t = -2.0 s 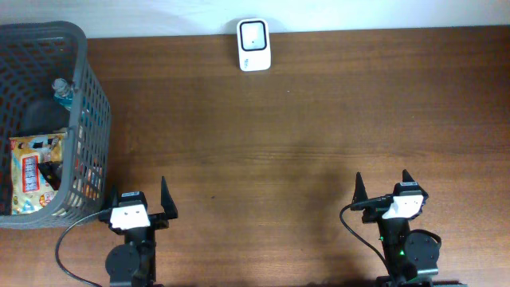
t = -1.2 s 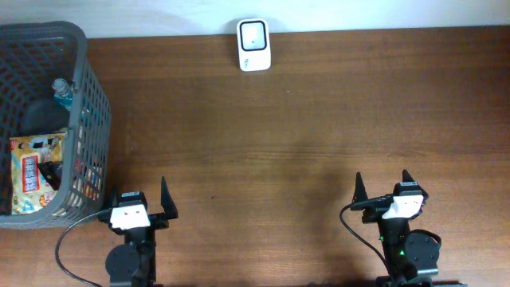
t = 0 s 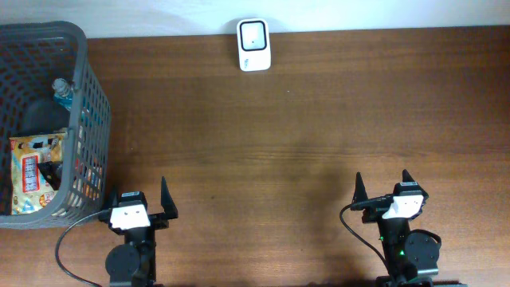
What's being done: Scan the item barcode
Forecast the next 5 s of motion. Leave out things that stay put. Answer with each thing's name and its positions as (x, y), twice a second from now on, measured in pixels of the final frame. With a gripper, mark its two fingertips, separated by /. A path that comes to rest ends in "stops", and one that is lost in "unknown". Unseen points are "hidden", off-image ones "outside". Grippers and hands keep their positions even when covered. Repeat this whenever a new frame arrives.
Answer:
robot's left gripper: (118, 185)/(162, 178) (118, 185)/(162, 178) (118, 185)/(162, 178) (160, 169)/(203, 191) (164, 171)/(209, 204) (153, 145)/(200, 178) (125, 108)/(174, 112) outside/(2, 61) outside/(17, 115) (5, 160)/(47, 141) (17, 168)/(58, 152)

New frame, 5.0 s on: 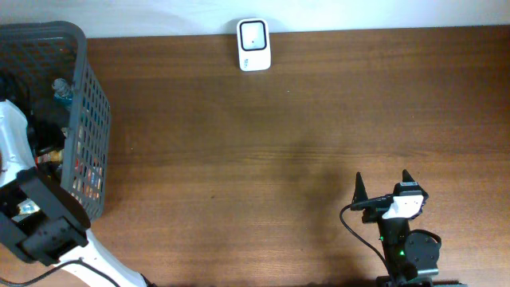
yellow wet-wipes pack: (38, 174) (38, 174) (36, 173) (19, 147) (38, 83) (127, 67) (185, 95) (232, 130) (260, 151) (260, 150) (246, 128)
robot's left gripper: (17, 168)/(58, 152) (35, 170)/(58, 162) (41, 165)/(41, 165) (15, 127)/(15, 127) (29, 75)/(29, 75) (116, 68)/(116, 68) (234, 97)/(234, 97) (253, 130)/(261, 133) (264, 139)/(264, 139) (258, 161)/(258, 161) (243, 135)/(243, 135)

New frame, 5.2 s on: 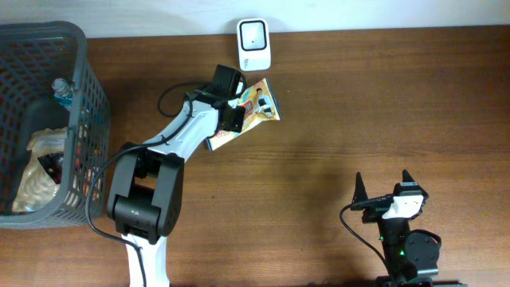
yellow wet-wipes pack: (237, 114) (242, 114) (246, 115) (250, 119) stops
black and red packet: (61, 164) (61, 164) (61, 164) (61, 164) (61, 164) (61, 164) (61, 164) (61, 166) (61, 167) (62, 166) (68, 156)
robot's left gripper: (230, 119)/(230, 119) (247, 98)/(247, 98) (268, 121)/(268, 121) (285, 98)/(285, 98) (111, 85)/(155, 74) outside/(36, 104) (9, 155)/(48, 126) (28, 174)/(62, 151) (52, 173)/(69, 162) (64, 165)/(64, 165) (37, 183)/(70, 158)

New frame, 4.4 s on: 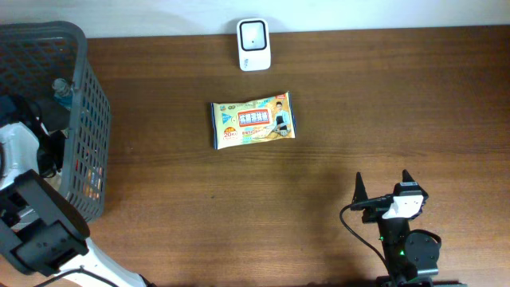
beige plastic pouch: (46, 170) (48, 164) (49, 157) (49, 155) (49, 154) (49, 154) (49, 154) (49, 154) (49, 151) (48, 146) (48, 146)
blue liquid bottle: (72, 101) (75, 98) (78, 95) stops
black and red packet: (61, 167) (67, 158) (72, 149) (74, 146) (75, 144) (76, 144) (78, 144) (81, 144) (84, 144) stops
robot's left gripper: (64, 166)/(64, 166) (41, 175)/(67, 156) (52, 177)/(82, 155) (53, 161)/(76, 147) (34, 163)/(60, 149) (48, 156)/(48, 156) (37, 149)/(37, 149) (17, 156)/(50, 136) (39, 166)/(66, 151) (49, 159)/(54, 157) (51, 157)/(51, 157)

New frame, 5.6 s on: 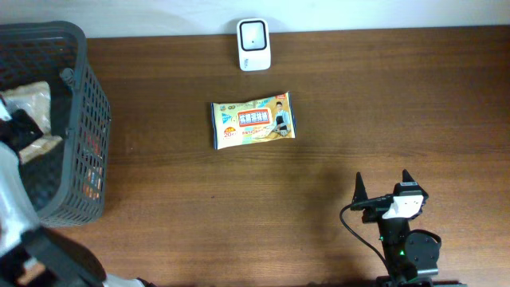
beige plastic pouch: (29, 122) (78, 101) (178, 93) (257, 101) (308, 119) (324, 128) (331, 136) stops
robot's left gripper: (21, 134)/(21, 134) (21, 100)/(21, 100) (166, 93)/(166, 93) (260, 112)/(260, 112) (304, 129)/(304, 129) (313, 108)/(313, 108) (313, 113)/(323, 109) (268, 80)/(303, 84) (12, 128)/(63, 100) (16, 134)/(52, 114) (24, 158)/(53, 140)

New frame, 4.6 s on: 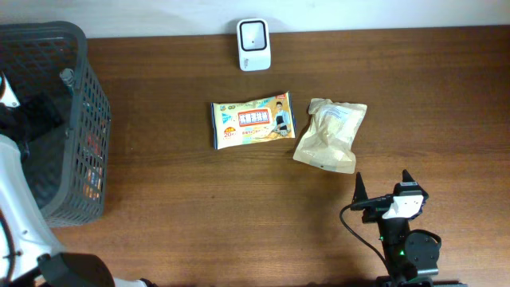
small orange packet: (89, 183) (89, 183) (89, 183) (87, 187) (85, 192) (82, 196) (57, 158) (68, 82) (200, 71) (266, 103) (299, 128)
robot's left gripper: (15, 137)/(55, 115) (35, 160)/(62, 144) (68, 173)/(89, 163) (76, 177)/(93, 169) (78, 177)/(93, 170) (76, 199)/(93, 190) (55, 168)/(55, 168) (40, 60)/(40, 60) (209, 74)/(209, 74) (290, 106)/(290, 106) (282, 112)/(314, 122)

